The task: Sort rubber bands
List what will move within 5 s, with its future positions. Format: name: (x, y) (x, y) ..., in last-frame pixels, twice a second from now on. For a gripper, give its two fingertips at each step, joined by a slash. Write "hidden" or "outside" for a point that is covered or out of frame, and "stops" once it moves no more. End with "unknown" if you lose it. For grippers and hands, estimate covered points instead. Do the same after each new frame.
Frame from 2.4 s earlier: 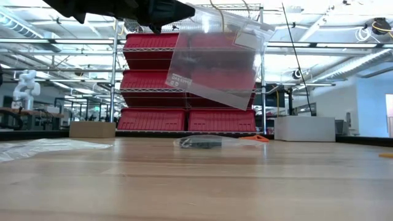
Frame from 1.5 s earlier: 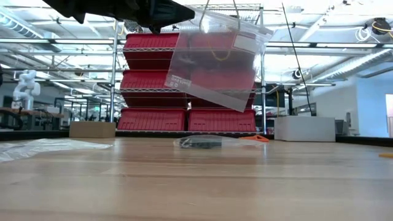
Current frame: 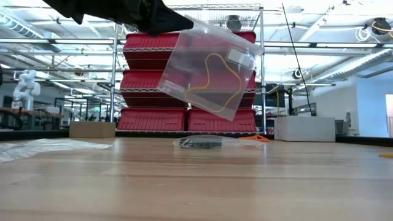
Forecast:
clear zip bag with white label: (211, 67) (211, 68) (210, 68) (210, 69) (209, 69) (209, 70) (209, 71) (205, 73) (202, 73) (204, 71) (209, 72)
yellow rubber band: (216, 85) (216, 86) (215, 86) (215, 87) (214, 88) (214, 88) (213, 89) (210, 91) (208, 92) (209, 93) (214, 95)
yellow rubber band: (388, 155) (388, 155) (388, 155) (387, 154) (355, 125) (281, 60) (234, 28) (222, 45) (207, 56) (198, 59) (196, 97)
robot's right gripper: outside/(296, 3) outside outside outside (362, 128)/(362, 128) (261, 30)/(261, 30) (223, 14)/(223, 14) (215, 44)/(215, 44) (207, 39)/(207, 39) (202, 38)/(204, 41) (265, 1)/(263, 13)

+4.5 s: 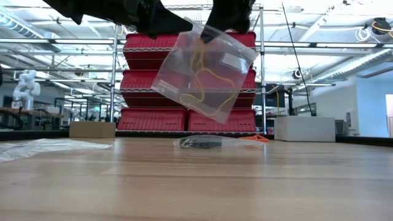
yellow rubber band: (198, 59) (196, 97) (196, 97) (196, 97) (196, 98) (195, 99) stops
yellow rubber band: hidden hidden hidden hidden hidden (380, 143) (305, 79) (241, 33) (224, 40) (222, 34) (223, 29)
robot's right gripper: (202, 38)/(204, 41) (265, 1)/(263, 13) outside outside outside outside (285, 84)/(285, 84) (231, 6)/(231, 6) (214, 29)/(214, 29) (214, 32)/(214, 32) (224, 18)/(224, 18)

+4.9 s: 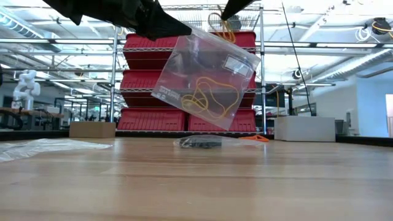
clear zip bag with white label: (206, 77) (205, 77) (204, 77) (203, 77) (204, 78) (202, 83) (196, 95) (202, 110) (208, 137) (208, 141) (199, 140)
yellow rubber band: (211, 99) (210, 99) (209, 99) (208, 100) (209, 101) (206, 107) (199, 119) (201, 131) (207, 142) (208, 143) (197, 143)
yellow rubber band: (194, 101) (193, 101) (193, 101) (192, 101) (193, 103) (192, 108) (185, 118) (191, 131) (199, 142) (200, 144) (189, 143)
yellow rubber band: (223, 27) (222, 36) (221, 45) (219, 55) (215, 69) (210, 82) (204, 95) (214, 115) (217, 139) (217, 142) (207, 141)
robot's left gripper: (191, 32)/(191, 32) (191, 31)/(191, 31) (191, 31)/(191, 31) (191, 31)/(191, 31) (191, 31)/(191, 31) (190, 35)/(190, 35) (185, 44)/(185, 44) (202, 78)/(202, 77) (213, 71)/(215, 65) (197, 90)/(198, 85) (198, 87)/(200, 82)
robot's right gripper: (224, 18)/(224, 18) (224, 17)/(224, 17) (220, 30)/(220, 30) (213, 43)/(213, 43) (208, 38)/(210, 41) (240, 5)/(242, 16) (292, 80)/(293, 80) (267, 98)/(267, 98) (236, 87)/(251, 104) (234, 135)/(259, 152) (219, 121)/(231, 129)

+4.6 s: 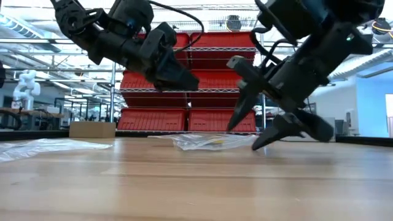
clear zip bag with white label: (208, 141) (197, 140) (187, 139) (183, 138) (186, 135) (189, 133) (196, 125) (208, 110) (208, 104) stops
yellow rubber band: (208, 143) (194, 143) (181, 142) (173, 141) (174, 140) (175, 139) (177, 134) (181, 123) (182, 117) stops
yellow rubber band: (200, 144) (187, 143) (174, 143) (166, 142) (166, 142) (167, 141) (170, 138) (177, 131) (178, 125) (182, 128) (182, 127)
yellow rubber band: (217, 142) (204, 141) (191, 141) (184, 140) (186, 138) (189, 136) (196, 126) (210, 106) (207, 101) (212, 104) (212, 103)
clear bag of black rubber bands: (215, 142) (214, 142) (213, 142) (212, 142) (210, 142) (209, 141) (205, 141) (198, 141) stops
robot's left gripper: (197, 89)/(198, 84) (198, 87)/(199, 82) (196, 90)/(198, 86) (195, 92)/(197, 88) (191, 98)/(194, 94) (192, 97)/(194, 93) (190, 97)/(190, 93) (200, 77)/(197, 69) (200, 69)/(200, 68) stops
robot's right gripper: (228, 130)/(251, 148) (220, 123)/(230, 129) (214, 125)/(230, 136) (214, 120)/(215, 121) (213, 126)/(227, 135) (205, 130)/(212, 134) (205, 93)/(205, 93) (212, 76)/(212, 76) (206, 64)/(206, 64) (199, 38)/(203, 46) (202, 55)/(205, 60)

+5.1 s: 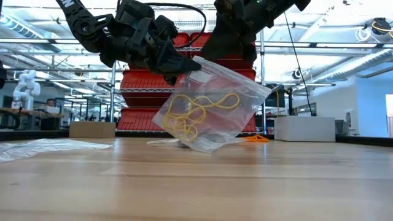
clear zip bag with white label: (209, 105) (209, 106) (208, 107) (207, 107) (206, 107) (206, 107) (209, 106) (213, 110) (241, 129) (271, 146) (284, 145)
yellow rubber band: (183, 117) (183, 118) (182, 118) (181, 118) (180, 118) (180, 119) (184, 119) (190, 122) (225, 137) (260, 151) (273, 148)
yellow rubber band: (182, 127) (182, 127) (182, 128) (180, 128) (177, 128) (179, 128) (184, 129) (190, 133) (221, 143) (253, 151) (268, 149)
yellow rubber band: (212, 103) (212, 106) (212, 108) (211, 109) (209, 110) (210, 110) (217, 110) (224, 121) (249, 137) (276, 151) (289, 148)
robot's left gripper: (200, 68)/(200, 68) (200, 67)/(200, 67) (200, 70)/(200, 70) (200, 72)/(200, 72) (200, 72)/(200, 72) (200, 72)/(200, 72) (204, 72)/(204, 72) (205, 71)/(205, 71) (228, 83)/(229, 80) (215, 68)/(218, 63) (207, 80)/(210, 76)
robot's right gripper: (201, 54)/(204, 60) (198, 62)/(201, 67) (202, 66)/(202, 66) (218, 79)/(219, 80) (245, 92)/(245, 92) (265, 100)/(265, 100) (279, 103)/(279, 103) (286, 103)/(288, 107) (253, 124)/(255, 125) (315, 139)/(315, 139) (287, 117)/(287, 117)

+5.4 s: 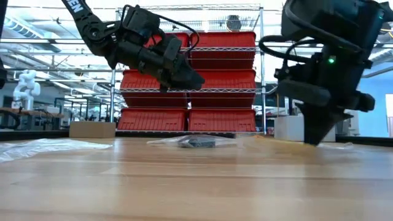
clear zip bag with white label: (294, 144) (335, 148) stops
yellow rubber band: (284, 147) (344, 152) stops
yellow rubber band: (279, 147) (341, 152) stops
yellow rubber band: (300, 147) (356, 151) stops
clear bag of black rubber bands: (198, 141) (198, 141) (198, 141) (212, 143) (218, 148) (218, 148) stops
empty clear plastic bag: (46, 148) (46, 148) (46, 148) (46, 148) (46, 148) (46, 148) (46, 148) (46, 148) (57, 146) (84, 143) (122, 141)
robot's left gripper: (201, 87)/(204, 82) (201, 88)/(203, 83) (184, 72)/(184, 72) (177, 75)/(177, 75) (179, 72)/(179, 72) (179, 73)/(179, 73) (178, 73)/(178, 73) (96, 93)/(96, 93) (70, 141)/(69, 141) (131, 140)/(131, 141) (157, 113)/(157, 113)
robot's right gripper: (309, 151)/(309, 151) (333, 122)/(333, 122) (227, 117)/(227, 117) (238, 149)/(238, 149) (215, 114)/(215, 114) (216, 143)/(216, 143) (213, 138)/(213, 138) (221, 91)/(221, 91) (242, 99)/(242, 99) (246, 100)/(246, 100) (216, 76)/(216, 77)

